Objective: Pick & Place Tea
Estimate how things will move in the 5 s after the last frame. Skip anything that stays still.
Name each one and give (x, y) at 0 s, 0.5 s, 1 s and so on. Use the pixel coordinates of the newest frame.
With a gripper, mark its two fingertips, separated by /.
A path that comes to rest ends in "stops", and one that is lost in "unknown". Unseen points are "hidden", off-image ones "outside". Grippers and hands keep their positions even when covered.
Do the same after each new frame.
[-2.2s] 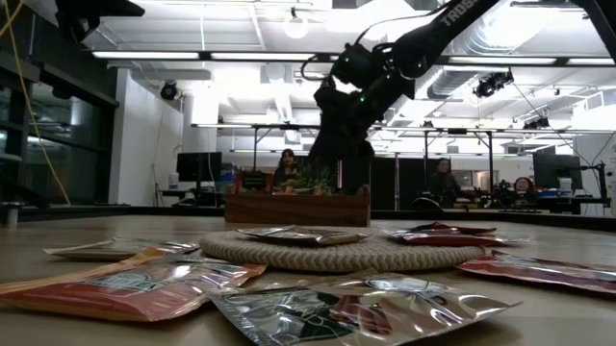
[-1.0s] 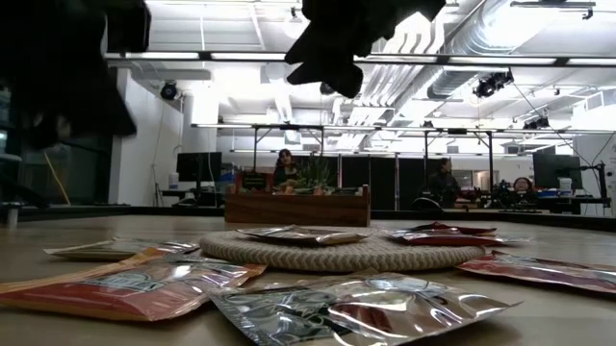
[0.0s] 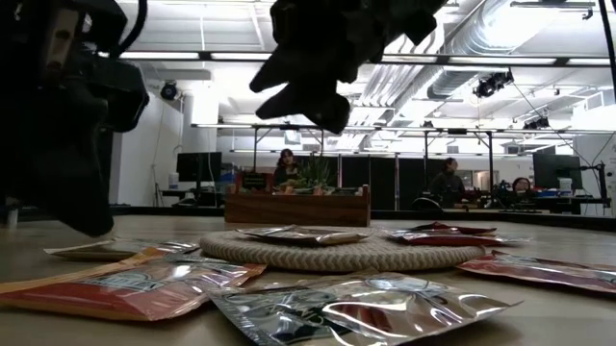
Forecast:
tan tea packet: (123, 250) (135, 238) (135, 238) (135, 238) (134, 238) (133, 238) (132, 238) (130, 236) (129, 236) (129, 238) (150, 218)
robot's left gripper: (100, 225)/(100, 225) (95, 281)/(95, 281) (88, 304)/(88, 304) (90, 304)/(90, 304) (91, 303)/(91, 303) (95, 301)/(95, 301) (98, 300)/(98, 300) (99, 299)/(99, 299) (100, 299)/(100, 299) (103, 261)/(121, 234) (63, 194)/(83, 164)
robot's right gripper: (253, 84)/(258, 108) (246, 93)/(251, 118) (224, 135)/(228, 163) (204, 148)/(210, 185) (182, 182)/(193, 212) (181, 196)/(192, 228) (180, 202)/(187, 226) (173, 195)/(173, 196) (173, 202)/(173, 203) (174, 205)/(174, 206) (180, 196)/(180, 196)

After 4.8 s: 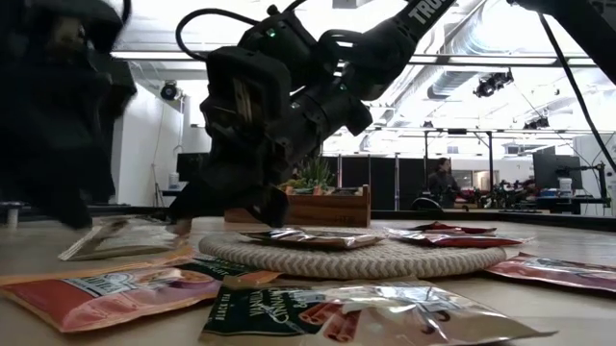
tan tea packet: (129, 238) (181, 188) (248, 74) (313, 86) (329, 125) (335, 148) (340, 172) (345, 191) (346, 194) (346, 197) (346, 199)
robot's left gripper: (80, 230)/(102, 201) (33, 185)/(55, 166) (62, 174)/(78, 161) (86, 158)/(101, 151) (101, 120)/(113, 112) (111, 98)/(123, 85) (110, 100)/(122, 85) (109, 100)/(121, 85) (109, 100)/(121, 86) (110, 99)/(122, 84) (118, 89)/(131, 67)
robot's right gripper: (175, 206)/(175, 206) (203, 141)/(203, 141) (267, 50)/(267, 50) (323, 66)/(323, 66) (341, 108)/(341, 108) (354, 140)/(354, 140) (352, 167)/(352, 167) (355, 175)/(355, 175) (354, 174)/(355, 175) (349, 162)/(354, 169) (366, 111)/(369, 121)

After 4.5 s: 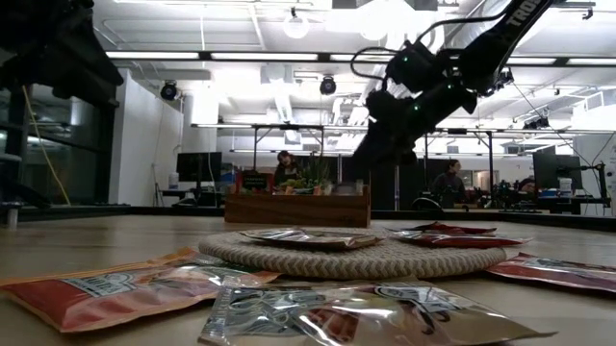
red tea packet: (449, 230) (449, 230) (449, 230) (449, 230) (449, 230) (449, 230) (448, 232) (442, 232) (438, 231) (433, 231) (428, 231)
robot's left gripper: (110, 99)/(122, 84) (118, 89)/(131, 67) (197, 98)/(212, 73) (296, 130)/(312, 96) (376, 117)/(391, 77) (390, 150)/(414, 119) (363, 175)/(390, 150) (361, 204)/(390, 181) (376, 222)/(403, 197) (375, 221)/(399, 197) (387, 236)/(413, 212)
robot's right gripper: (349, 162)/(354, 169) (366, 111)/(369, 121) (410, 113)/(410, 114) (447, 131)/(447, 131) (464, 184)/(464, 184) (471, 214)/(471, 214) (470, 237)/(470, 237) (463, 240)/(463, 240) (459, 239)/(459, 239) (448, 235)/(448, 235) (437, 231)/(437, 231)

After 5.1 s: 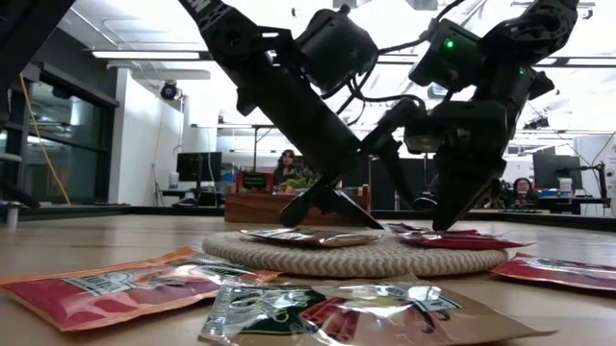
red tea packet: (427, 231) (427, 230) (427, 230) (416, 218) (378, 169) (321, 104) (257, 89) (236, 100) (244, 130) (253, 159) (256, 172)
robot's left gripper: (390, 235)/(416, 211) (393, 229)/(403, 220) (399, 222)/(399, 222) (399, 221)/(399, 221) (376, 148)/(376, 148) (310, 78)/(310, 78) (250, 47)/(250, 47) (247, 100)/(247, 100) (260, 138)/(260, 138) (255, 157)/(255, 157) (257, 158)/(257, 158)
robot's right gripper: (436, 230)/(436, 230) (439, 230)/(439, 230) (440, 229)/(440, 229) (442, 202)/(442, 202) (447, 116)/(447, 116) (461, 73)/(461, 73) (463, 73)/(463, 73) (441, 75)/(441, 75) (434, 85)/(434, 85) stops

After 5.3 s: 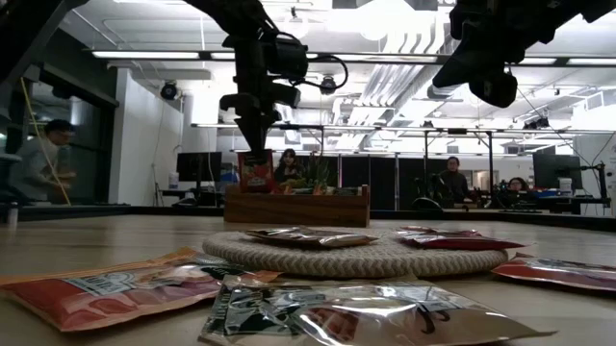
red tea packet: (256, 172) (254, 191) (255, 198) stops
robot's left gripper: (260, 158)/(260, 158) (258, 182)/(258, 182) (262, 180)/(262, 180) (261, 180)/(259, 180) (268, 164)/(263, 165) (277, 152)/(272, 152) (271, 154)/(267, 154) (270, 167)/(266, 166) (267, 175)/(263, 174) stops

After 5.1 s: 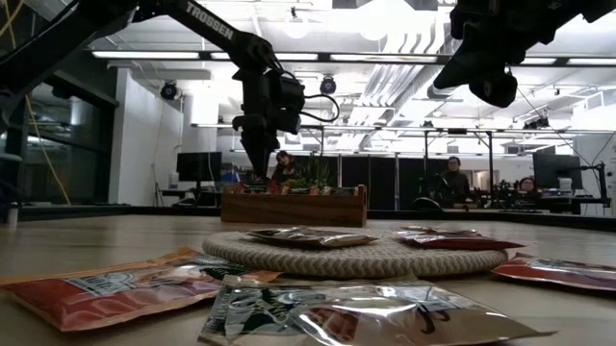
robot's left gripper: (264, 178)/(262, 177) (259, 178)/(259, 178) (268, 161)/(268, 161) (257, 177)/(257, 177) (259, 177)/(259, 177) (256, 177)/(256, 177) (257, 176)/(257, 176) (256, 179)/(256, 175) (273, 165)/(275, 163) (293, 159)/(293, 159) (291, 119)/(291, 119)

